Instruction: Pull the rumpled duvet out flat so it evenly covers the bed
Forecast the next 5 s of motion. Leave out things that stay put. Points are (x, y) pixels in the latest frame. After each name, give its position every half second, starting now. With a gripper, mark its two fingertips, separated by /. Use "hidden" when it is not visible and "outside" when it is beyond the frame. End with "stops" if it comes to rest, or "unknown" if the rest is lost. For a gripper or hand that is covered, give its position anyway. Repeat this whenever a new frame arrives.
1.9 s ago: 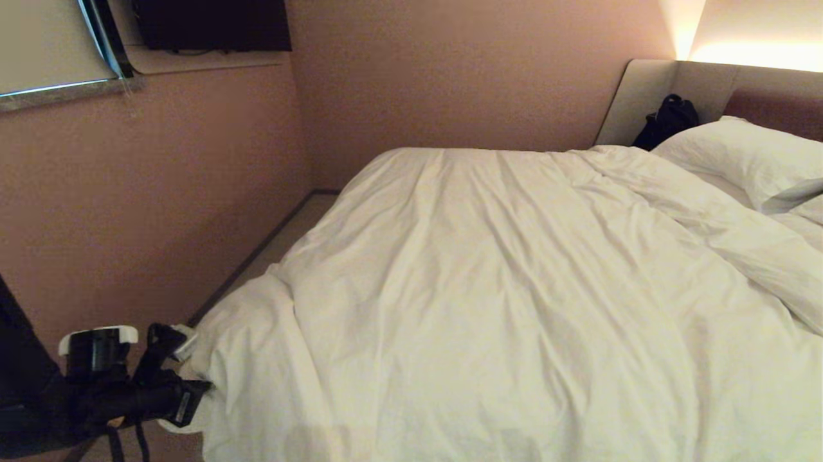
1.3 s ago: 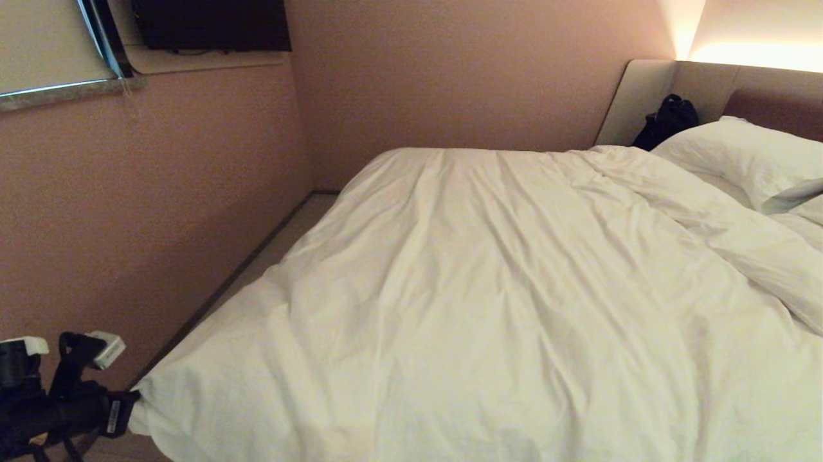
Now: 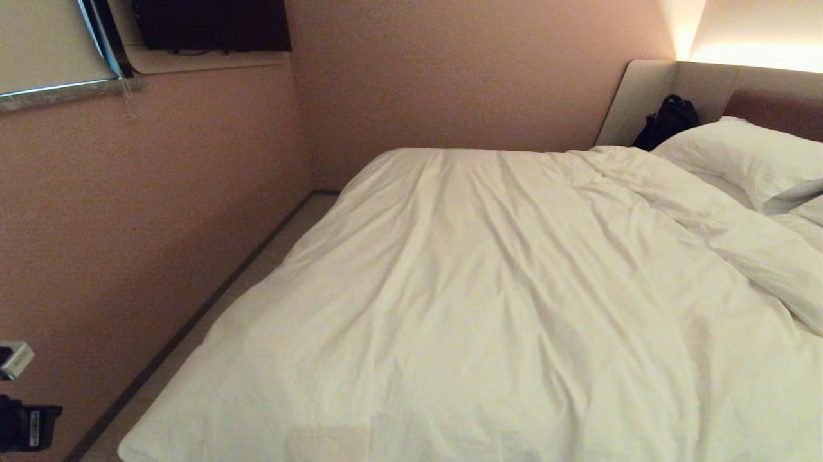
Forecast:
robot's left gripper: (66, 406)/(67, 406) (20, 350)/(23, 349) outside outside outside outside outside outside outside outside outside

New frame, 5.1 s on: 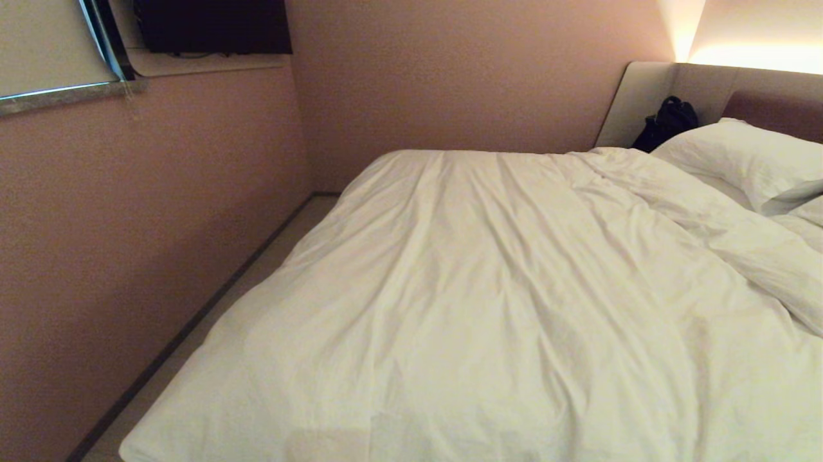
white duvet: (502, 321) (502, 321) (502, 321) (502, 320) (510, 316) (513, 314) (532, 312) (558, 311) (584, 310) (603, 308) (615, 308)

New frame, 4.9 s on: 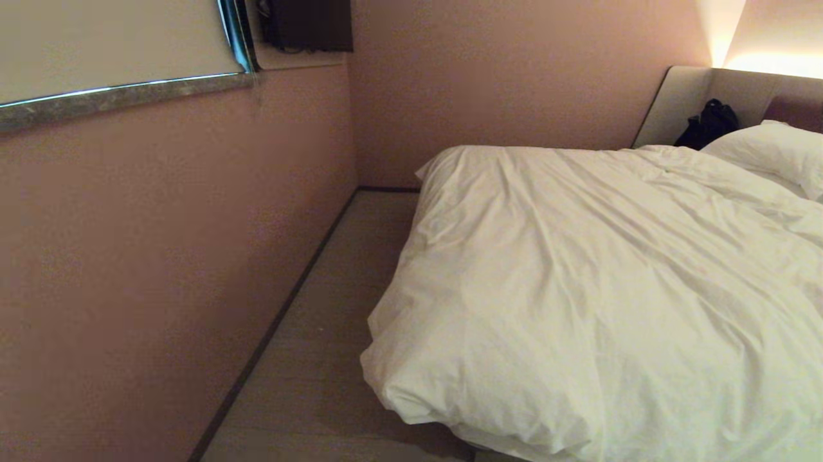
white duvet: (615, 308) (615, 308) (615, 306) (613, 291) (612, 276) stops
robot's left gripper: outside outside outside outside outside outside outside outside outside (213, 424)/(214, 425) (307, 396)/(308, 396)

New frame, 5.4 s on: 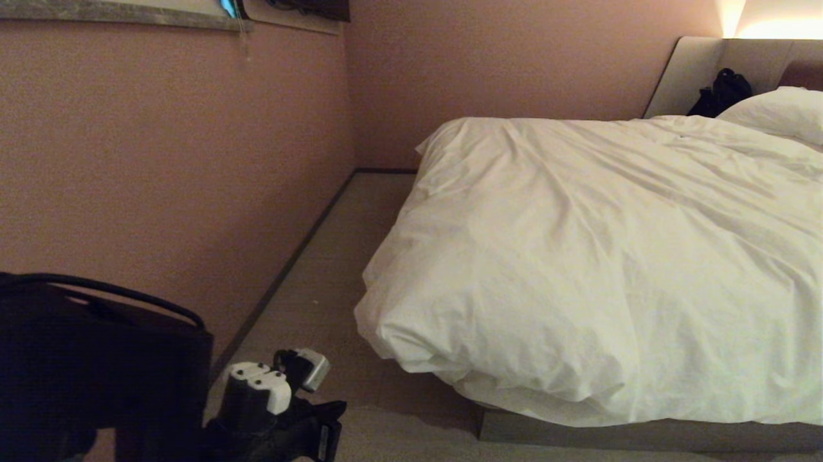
robot's left gripper: (346, 405)/(348, 405) (379, 409)/(380, 410) (404, 378)/(406, 379) (420, 366)/(421, 367) (434, 360)/(438, 362) (421, 367)/(453, 382) (428, 366)/(476, 379) (426, 365)/(478, 375) (424, 365)/(477, 376) (429, 350)/(479, 362) (429, 343)/(478, 354)

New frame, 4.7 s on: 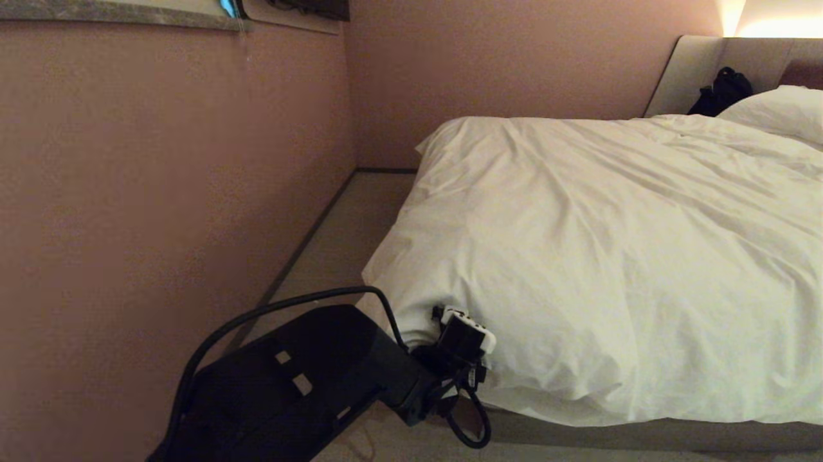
robot's left gripper: (430, 347)/(480, 359) (429, 340)/(478, 350) (439, 340)/(469, 347) (452, 345)/(453, 345) (440, 358)/(442, 359) (425, 371)/(426, 371) (434, 358)/(441, 360) (424, 355)/(458, 363) (428, 354)/(472, 364) (430, 347)/(477, 357) (428, 345)/(475, 354)

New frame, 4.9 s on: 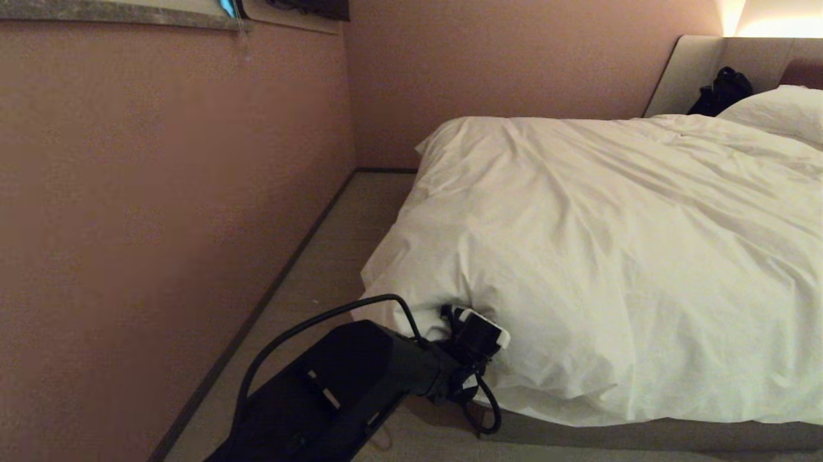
robot's left gripper: (428, 345)/(475, 354) (435, 345)/(467, 351) (453, 343)/(454, 343) (450, 339)/(452, 339) (440, 357)/(442, 357) (416, 368)/(418, 368) (377, 384)/(379, 384) (361, 385)/(363, 385) (356, 392)/(359, 392) (337, 396)/(373, 401) (320, 415)/(370, 425)

